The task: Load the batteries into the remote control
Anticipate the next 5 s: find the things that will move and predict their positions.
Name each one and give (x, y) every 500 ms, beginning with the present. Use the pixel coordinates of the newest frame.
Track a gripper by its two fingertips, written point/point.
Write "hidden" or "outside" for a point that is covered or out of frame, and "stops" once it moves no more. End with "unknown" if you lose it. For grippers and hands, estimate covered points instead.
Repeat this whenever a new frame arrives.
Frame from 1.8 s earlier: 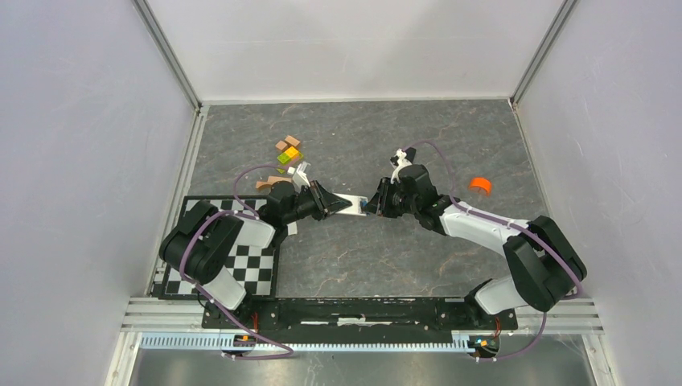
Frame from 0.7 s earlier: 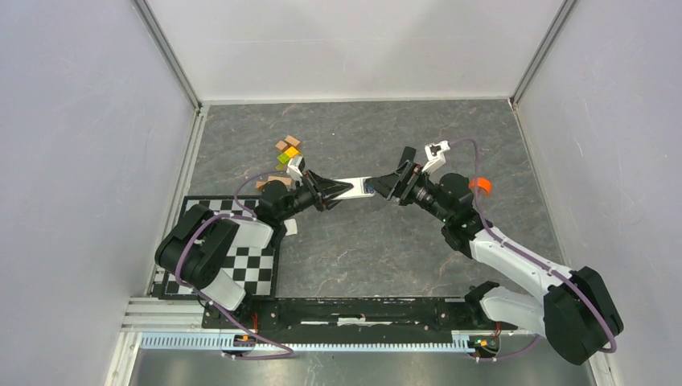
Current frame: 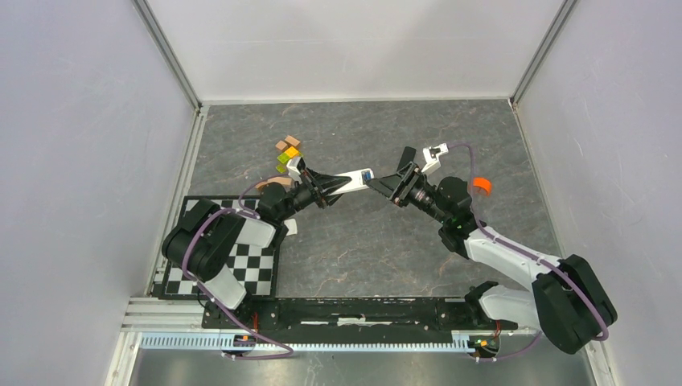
white remote control: (347, 182) (347, 182) (346, 181) (346, 180) (347, 183) (346, 183) (344, 186) (326, 186) (288, 175) (273, 169) (265, 166)
blue battery: (367, 177) (366, 176) (365, 176) (366, 176) (370, 182) (369, 184) (366, 189) (347, 187) (309, 172) (292, 167) (283, 165)
robot's left gripper: (352, 181)/(351, 178) (352, 180)/(351, 178) (352, 181)/(351, 178) (352, 180)/(352, 178) (353, 183)/(353, 181) (353, 185)/(353, 184) (353, 185)/(353, 184) (340, 188)/(341, 187) (290, 172)/(293, 171) (280, 167)/(283, 165) (269, 166)/(272, 164)
robot's right gripper: (367, 181)/(371, 184) (368, 179)/(370, 182) (367, 180)/(369, 182) (366, 182)/(368, 184) (367, 182)/(372, 184) (370, 183)/(370, 183) (371, 179)/(382, 176) (374, 182)/(388, 173) (323, 236)/(333, 212) (287, 232)/(293, 207) (287, 235)/(291, 209)

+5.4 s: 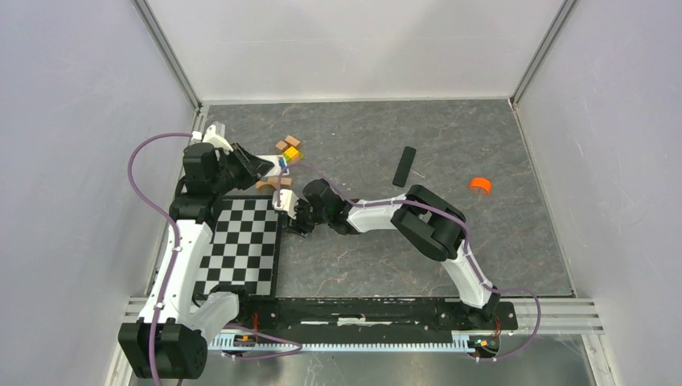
white remote control: (264, 166) (267, 167) (279, 172) (292, 180) (294, 181) (294, 181) (305, 193) (318, 207) (327, 217) (333, 222) (338, 225)
blue battery: (282, 164) (286, 167) (299, 174) (312, 184) (314, 186) (314, 187) (324, 199) (335, 214) (343, 225) (349, 230) (353, 234)
robot's left gripper: (269, 166)/(271, 164) (267, 167)/(270, 165) (291, 175)/(294, 174) (298, 183)/(300, 182) (299, 183)/(301, 183) (299, 183)/(301, 183) (299, 184)/(302, 183) (322, 209)/(324, 208) (331, 219)/(333, 218) (337, 225)/(340, 224) (342, 228)/(344, 227)
robot's right gripper: (289, 228)/(291, 215) (329, 238)/(331, 225) (349, 240)/(360, 215) (366, 246)/(370, 219) (362, 244)/(361, 221) (361, 245)/(359, 227) (360, 240)/(359, 228) (366, 241)/(366, 228) (368, 243)/(369, 230) (369, 244)/(372, 231) (364, 239)/(367, 226)

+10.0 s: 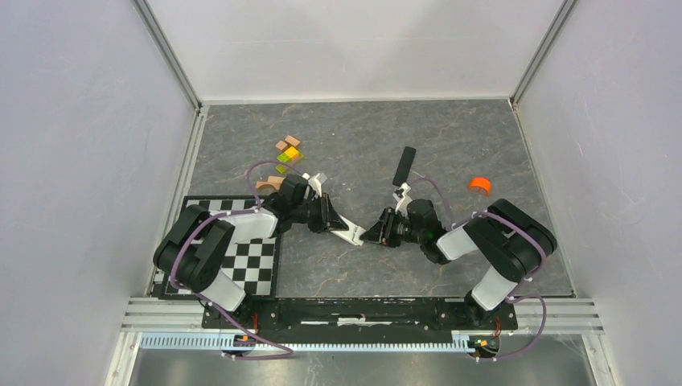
white remote control: (344, 228) (344, 228) (344, 227) (345, 221) (348, 212) (352, 202) (353, 195) (354, 192) stops
small white battery cover: (359, 236) (358, 236) (358, 234) (360, 227) (366, 217) (371, 205) (372, 199) (374, 195) stops
robot's left gripper: (345, 229)/(347, 228) (347, 229)/(349, 228) (347, 228)/(349, 227) (347, 222)/(349, 221) (351, 213)/(352, 212) (354, 202)/(355, 201) (354, 196)/(355, 195) (355, 193)/(356, 193) stops
robot's right gripper: (361, 237)/(365, 238) (360, 238)/(363, 239) (360, 236)/(364, 237) (362, 229)/(366, 230) (367, 218)/(370, 218) (373, 206)/(374, 206) (374, 200)/(374, 200) (375, 198)/(375, 198) (373, 194)/(376, 194) stops

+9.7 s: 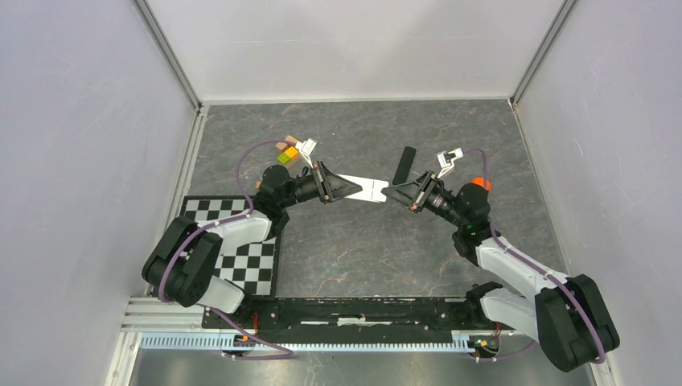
robot's right gripper: (383, 189)/(383, 189) (382, 189)/(383, 189) (382, 189)/(382, 189) (380, 189)/(380, 189) (381, 186)/(381, 186) (382, 185)/(384, 185) (383, 186)/(386, 186) (381, 185)/(382, 185) (379, 181)/(380, 181) (375, 178)/(377, 176) (374, 177)/(377, 173)

